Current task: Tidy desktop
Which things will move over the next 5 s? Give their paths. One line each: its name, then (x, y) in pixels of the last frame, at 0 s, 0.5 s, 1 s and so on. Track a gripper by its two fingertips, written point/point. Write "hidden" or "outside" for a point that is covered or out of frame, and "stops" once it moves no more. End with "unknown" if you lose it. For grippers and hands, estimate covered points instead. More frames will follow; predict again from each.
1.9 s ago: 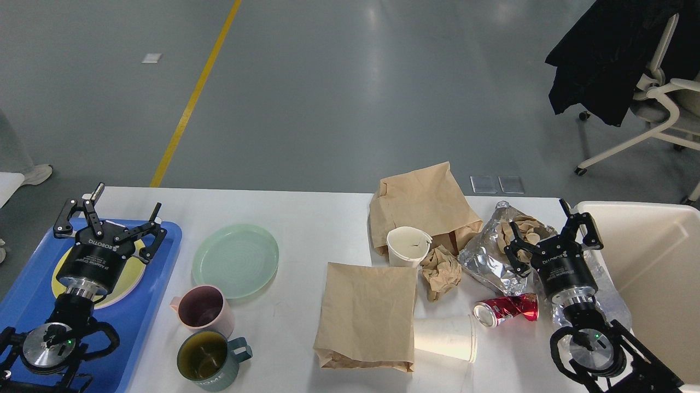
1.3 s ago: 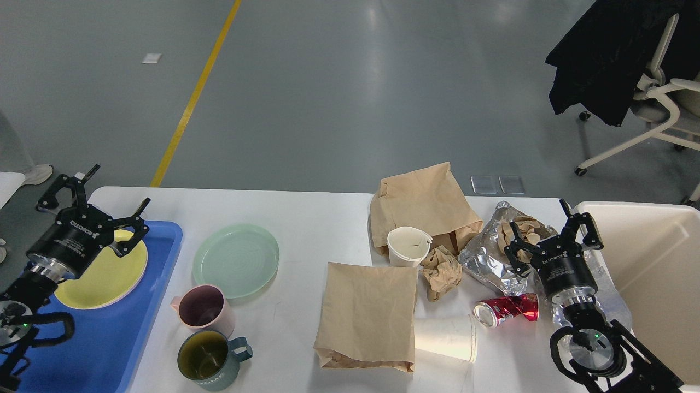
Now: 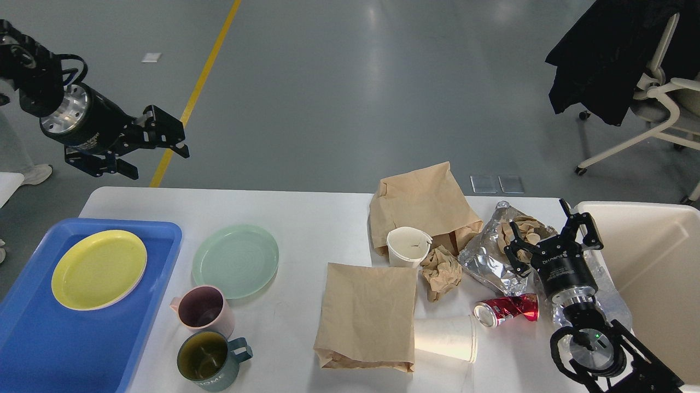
pink mug: (203, 311) (203, 311) (203, 311) (203, 311) (203, 311) (203, 311) (203, 311) (205, 311) (202, 316) (198, 310) (137, 259)
robot's left gripper: (189, 158)/(140, 174) (242, 192)/(176, 185) (207, 214)/(134, 226) (199, 244)/(133, 262) (187, 300)/(138, 318) (209, 300)/(166, 317) (209, 309)/(171, 324) (199, 318)/(186, 324) (188, 330)/(188, 330) (181, 323)/(181, 323) (106, 262)/(106, 262)

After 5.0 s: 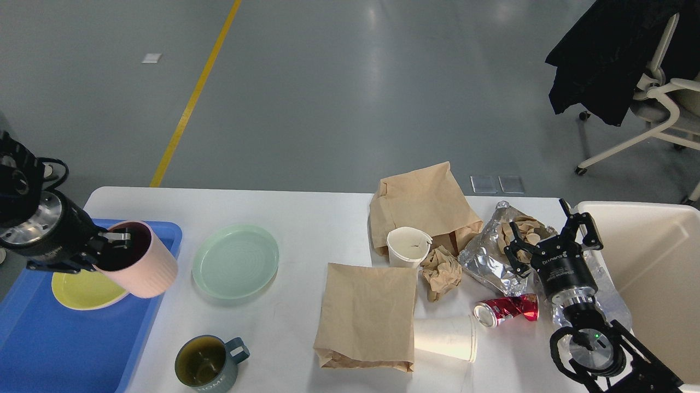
pink mug: (138, 260) (54, 233) (9, 283) (12, 328) (9, 336) (20, 343) stops
robot's left gripper: (107, 263)/(107, 263) (15, 242)/(14, 242) outside outside outside outside (10, 320)/outside outside (10, 252)/outside (166, 205)/(99, 210) (222, 224)/(150, 235)

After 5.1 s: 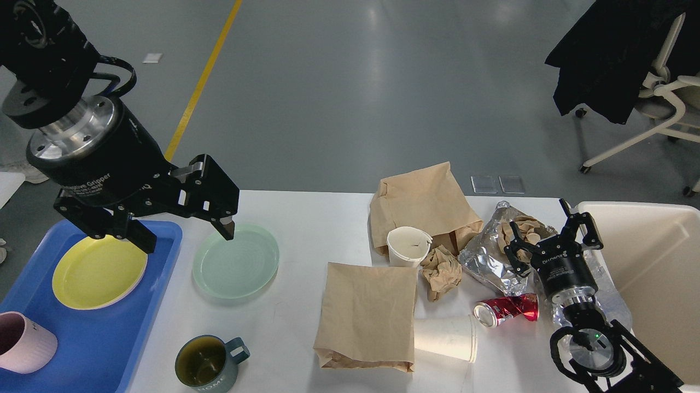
dark teal mug: (208, 365) (208, 365) (208, 365) (208, 365) (208, 365) (206, 356) (183, 290) (158, 244) (69, 268) (57, 335) (71, 344)
robot's left gripper: (230, 232)/(158, 242) (198, 279)/(138, 288) (182, 355)/(132, 361) (198, 369)/(166, 372) (187, 375)/(187, 375) (188, 374)/(188, 374) (156, 299)/(156, 299) (124, 251)/(124, 251) (43, 280)/(43, 280) (30, 347)/(30, 347) (47, 358)/(47, 358)

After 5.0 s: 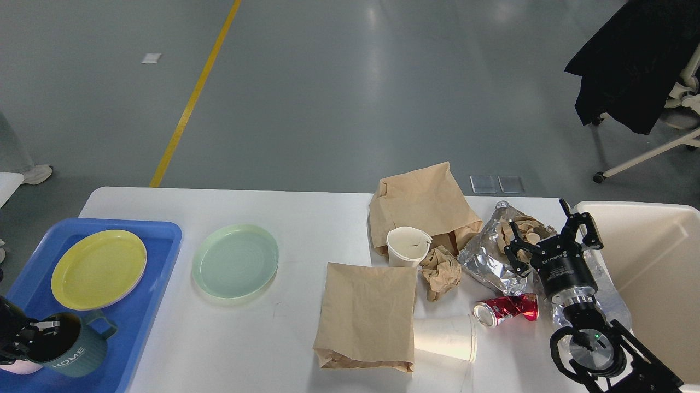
dark teal mug: (71, 344) (74, 350) (83, 353) stops
robot's left gripper: (47, 358)/(47, 358) (53, 364)/(48, 366) (83, 333)/(35, 355) (92, 342)/(43, 367) (82, 275)/(23, 289) (182, 196)/(117, 210) (208, 204)/(144, 220) (215, 229)/(176, 254) (219, 268)/(194, 305) (215, 270)/(192, 306) (210, 270)/(191, 294)

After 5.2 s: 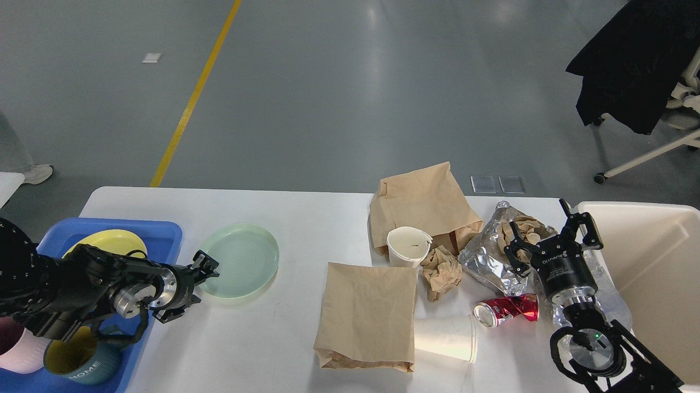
pale green plate: (235, 262) (235, 262) (235, 262) (238, 257) (243, 248) (214, 215) (167, 204) (106, 236) (84, 257) (90, 261) (90, 258)
robot's left gripper: (212, 277)/(198, 296) (212, 286)/(206, 295) (208, 295)/(208, 295) (209, 293)/(209, 293) (210, 274)/(210, 274) (188, 233)/(188, 233) (110, 242)/(110, 242) (38, 279)/(38, 279) (43, 286)/(43, 286) (44, 297)/(44, 297) (58, 283)/(41, 302)

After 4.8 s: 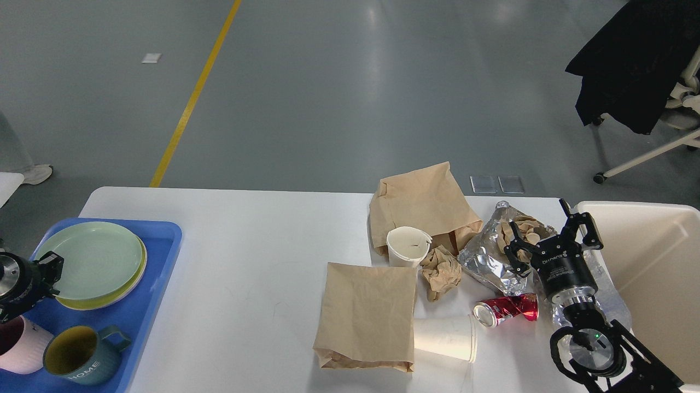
robot's left gripper: (53, 288)/(40, 301) (56, 282)/(46, 294) (68, 269)/(38, 306) (70, 230)/(42, 269) (128, 144)/(158, 179) (135, 169)/(180, 189) (138, 184)/(186, 199) (123, 182)/(171, 195) (130, 190)/(176, 205) (134, 182)/(181, 195) (127, 181)/(173, 196)

